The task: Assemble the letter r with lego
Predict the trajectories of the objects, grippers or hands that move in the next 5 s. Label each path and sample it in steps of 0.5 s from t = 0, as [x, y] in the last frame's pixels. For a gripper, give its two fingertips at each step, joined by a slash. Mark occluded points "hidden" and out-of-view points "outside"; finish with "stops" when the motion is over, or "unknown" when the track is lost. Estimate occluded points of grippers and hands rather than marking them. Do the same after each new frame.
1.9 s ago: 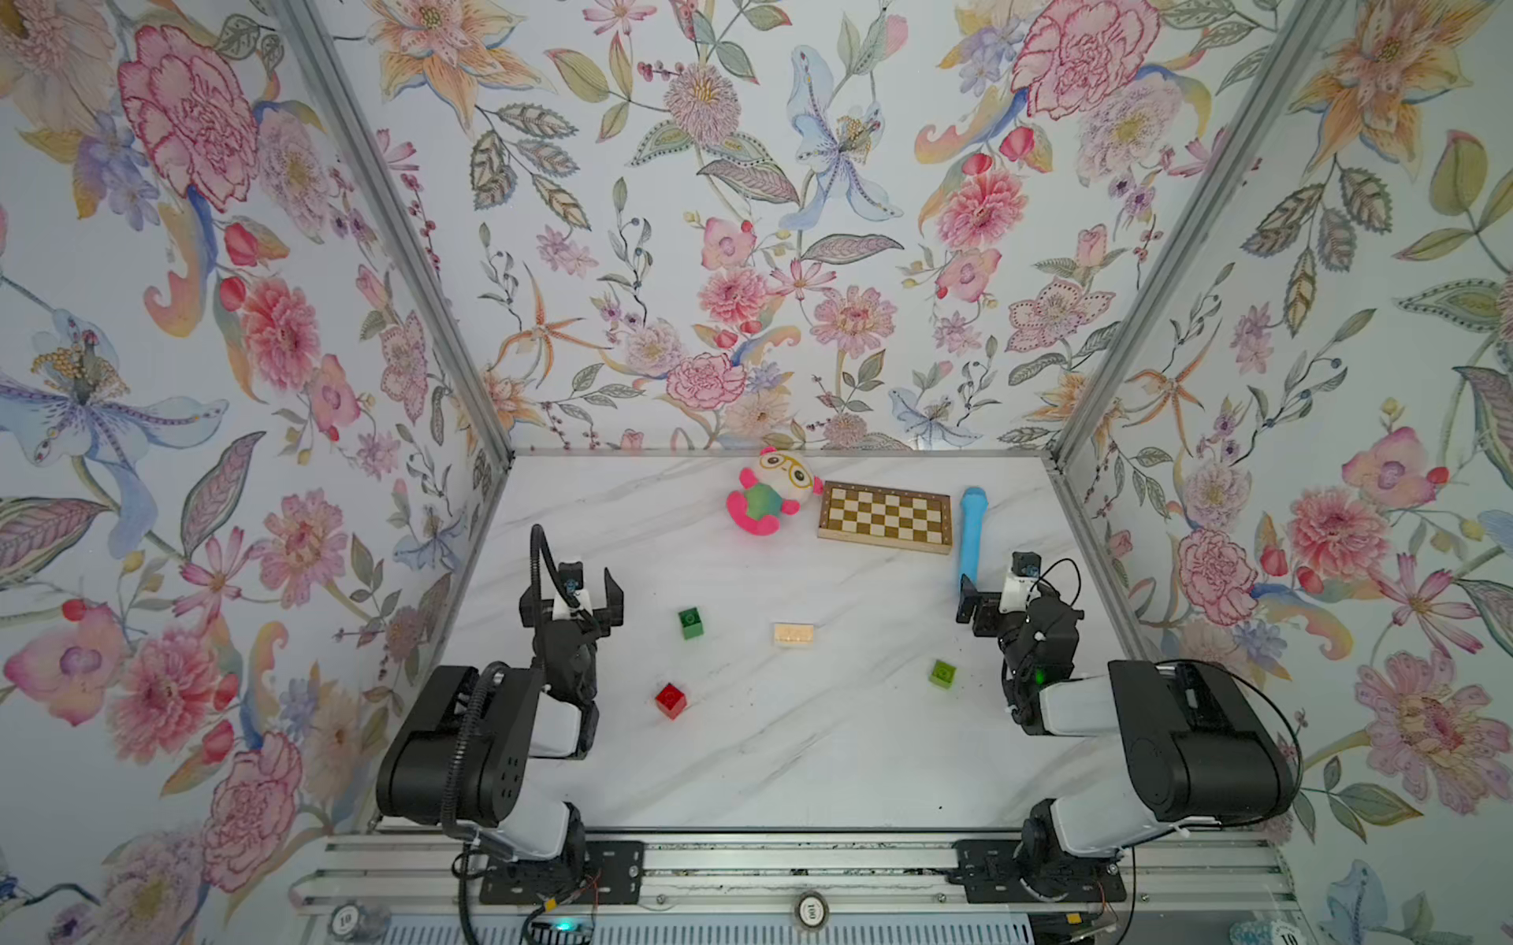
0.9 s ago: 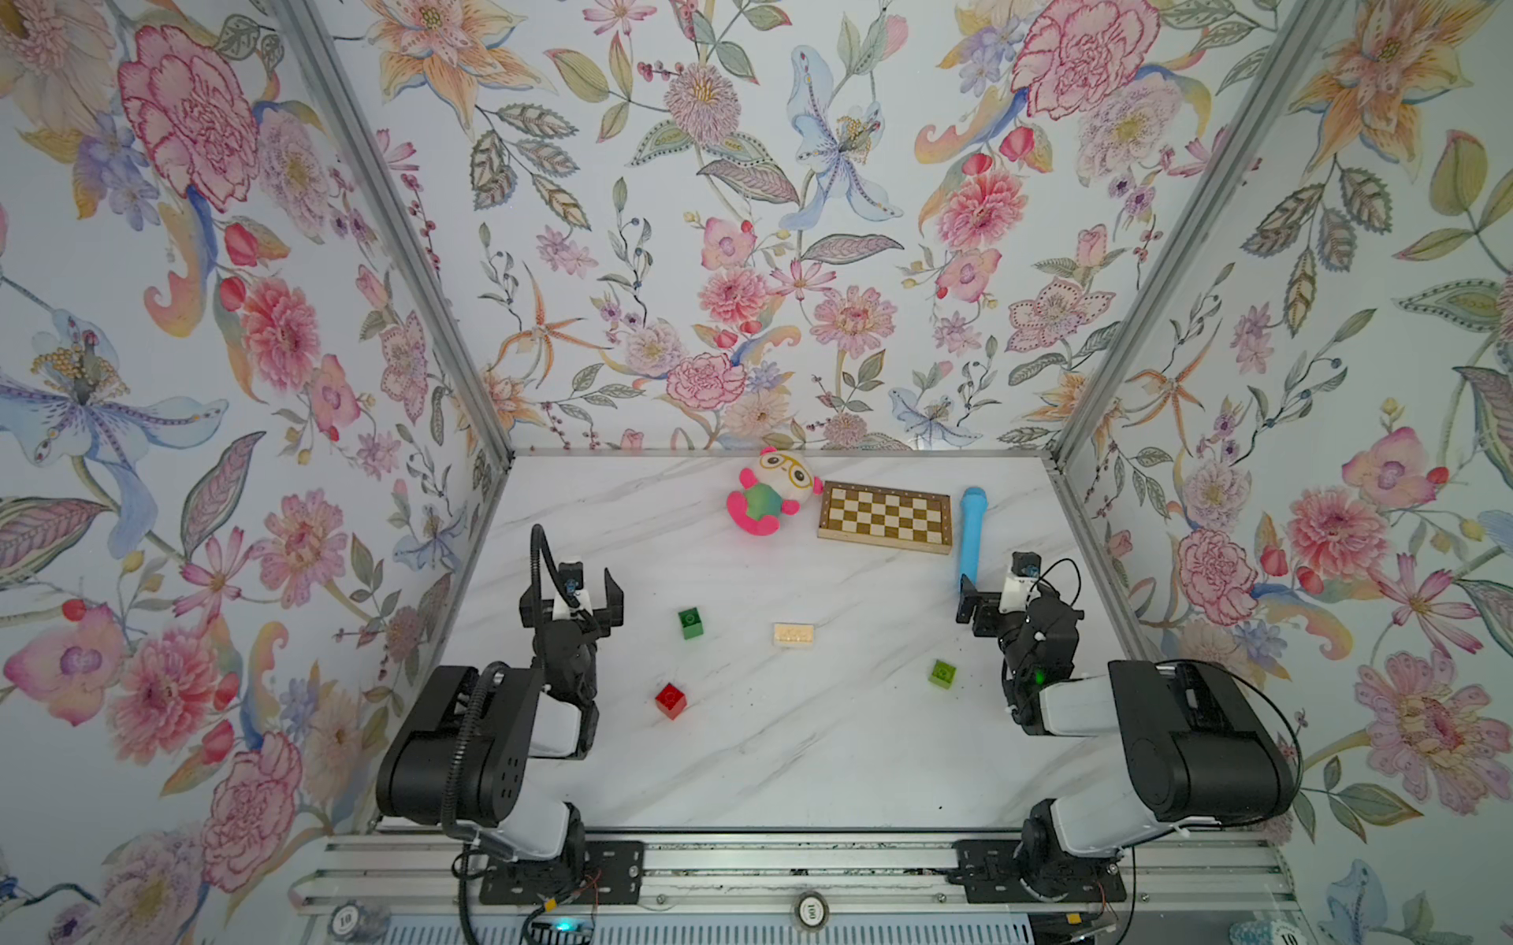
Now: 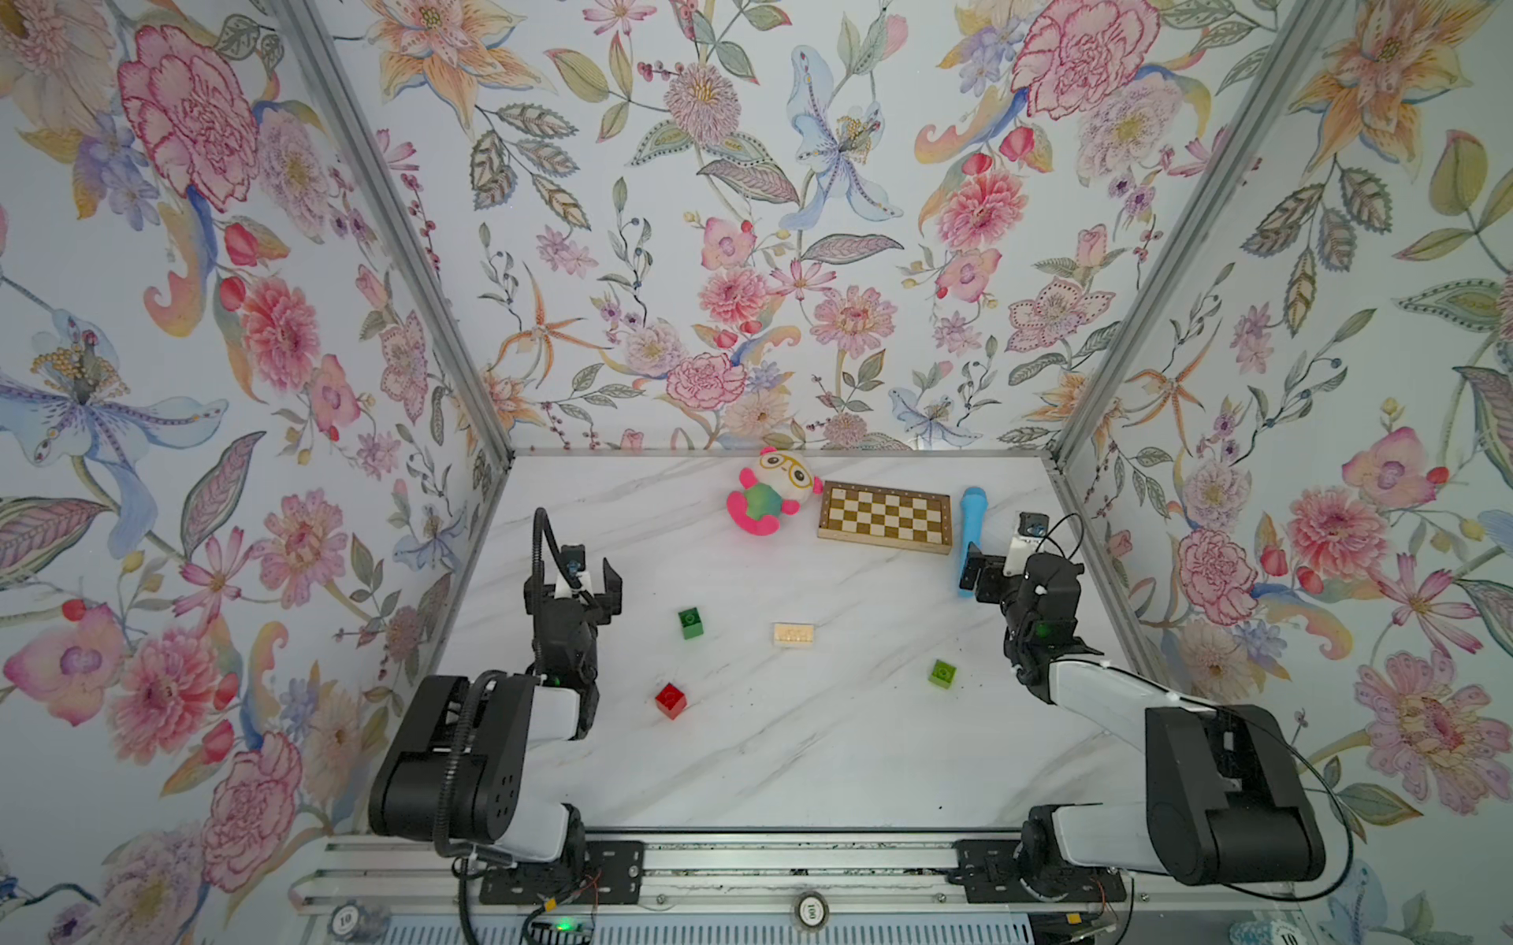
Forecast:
robot's left gripper: [547, 563]/[604, 561] [545, 516]/[605, 511] [583, 551]/[638, 539] [589, 540]/[643, 527] [576, 581]/[621, 566] [567, 617]/[616, 594] [561, 631]/[613, 604] [573, 613]/[624, 590] [715, 544]/[763, 546] [758, 576]/[800, 586] [757, 589]/[796, 598]
robot's right gripper: [971, 546]/[1033, 552] [960, 538]/[1022, 551] [909, 540]/[972, 543] [857, 551]/[920, 545] [754, 585]/[805, 570] [692, 604]/[735, 591] [674, 615]/[712, 603] [739, 600]/[782, 591] [897, 656]/[940, 667] [960, 670]/[998, 689] [935, 669]/[969, 682]

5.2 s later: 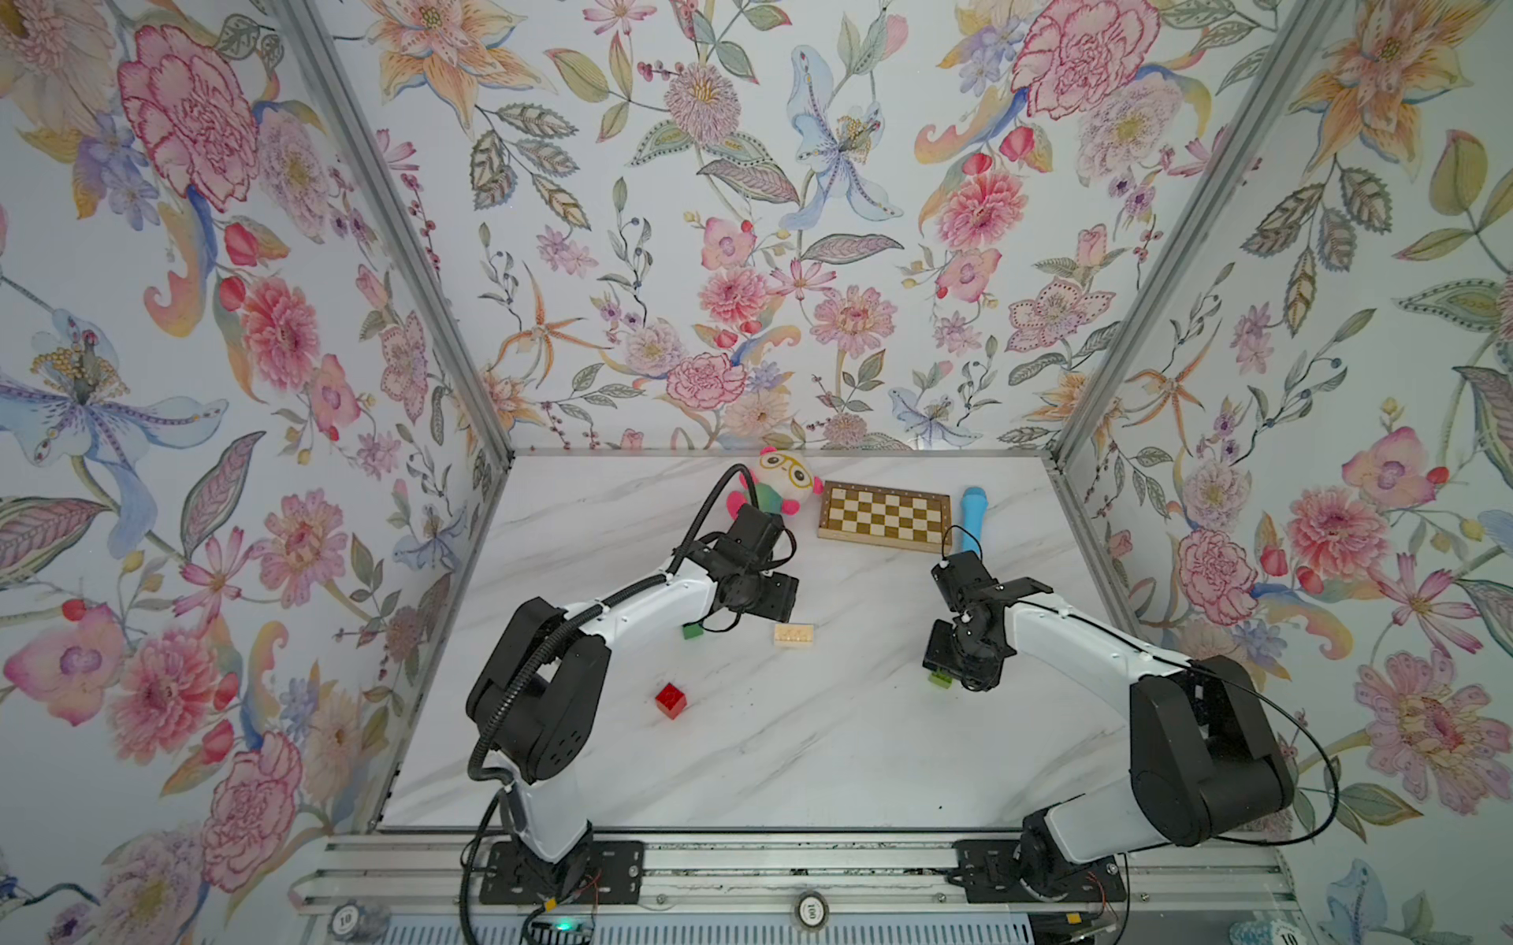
lime green lego brick: [941, 673] [941, 673] [941, 673] [939, 673] [889, 649] [839, 624] [817, 624] stops
robot's left gripper: [756, 593]/[794, 603] [753, 595]/[792, 604] [750, 595]/[789, 604] [748, 599]/[786, 608] [744, 604]/[780, 613] [738, 619]/[773, 627] [742, 621]/[777, 629] [746, 621]/[780, 630] [746, 627]/[779, 635] [744, 631]/[777, 639] [747, 617]/[779, 624]
robot's right gripper: [931, 667]/[963, 679] [931, 664]/[956, 673] [928, 664]/[952, 674] [929, 667]/[949, 674] [897, 636]/[916, 639] [828, 619]/[847, 620] [805, 621]/[824, 622] stops

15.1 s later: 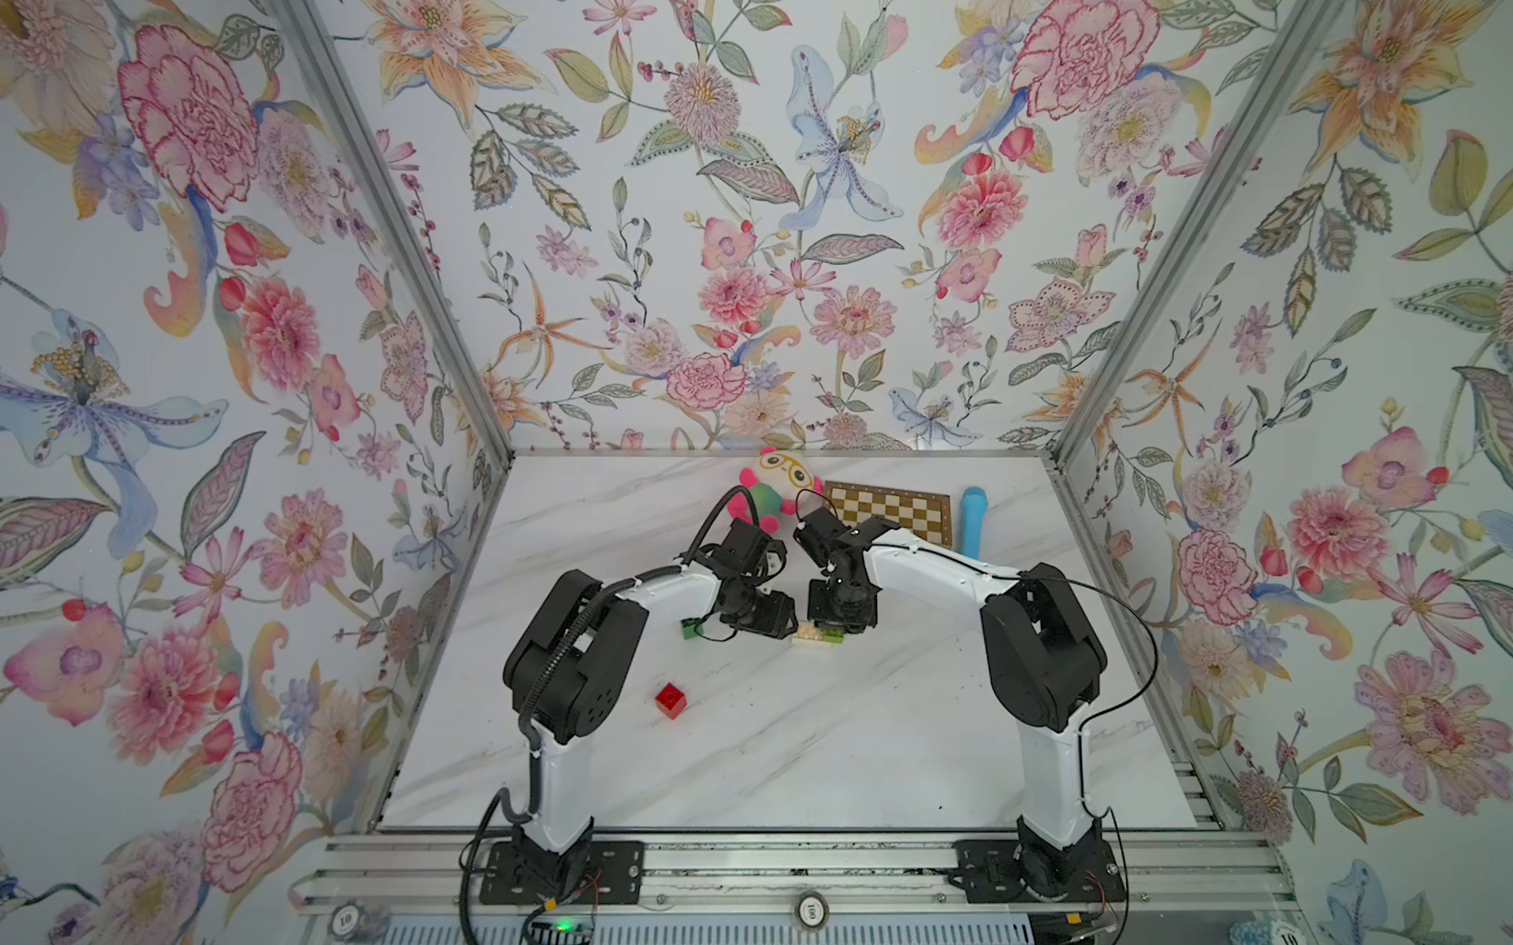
robot's left gripper: [769, 622]/[795, 628] [769, 623]/[795, 629] [769, 622]/[796, 628] [767, 621]/[795, 627] [765, 620]/[793, 626] [724, 561]/[756, 565] [671, 606]/[708, 603] [668, 622]/[703, 617] [675, 624]/[703, 621] stops
robot's right gripper: [824, 628]/[843, 631] [823, 629]/[841, 631] [822, 629]/[841, 631] [824, 630]/[853, 631] [815, 601]/[854, 603] [826, 609]/[868, 611] [812, 617]/[874, 617] [834, 637]/[895, 640] [826, 638]/[885, 642] [809, 671]/[863, 675] [802, 671]/[857, 676]

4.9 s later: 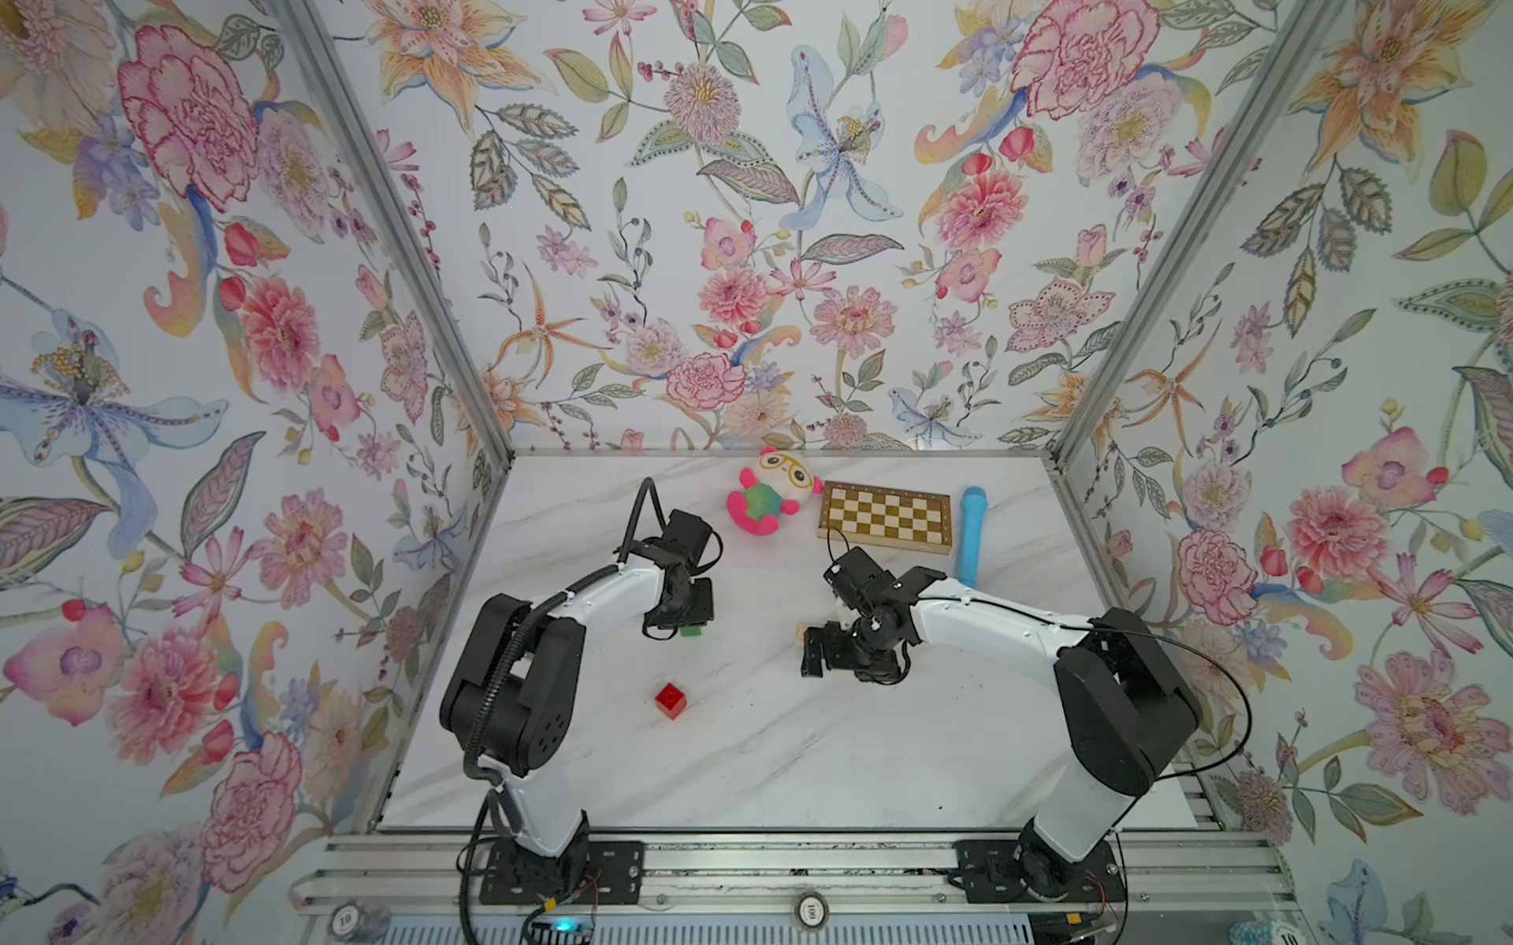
dark green lego brick: [690, 621] [693, 619] [695, 614] [741, 603] [802, 618] [807, 624] stops
robot's left gripper: [683, 618]/[700, 616] [685, 613]/[702, 611] [688, 608]/[705, 607] [736, 575]/[754, 574] [797, 615]/[816, 615] stops
robot's right gripper: [803, 672]/[858, 677] [795, 668]/[848, 674] [783, 650]/[834, 657] [846, 593]/[900, 609] [891, 617]/[916, 625] [870, 620]/[899, 631] [870, 619]/[900, 631] [870, 619]/[900, 631] [870, 620]/[900, 632] [872, 623]/[902, 635] [858, 630]/[893, 641]

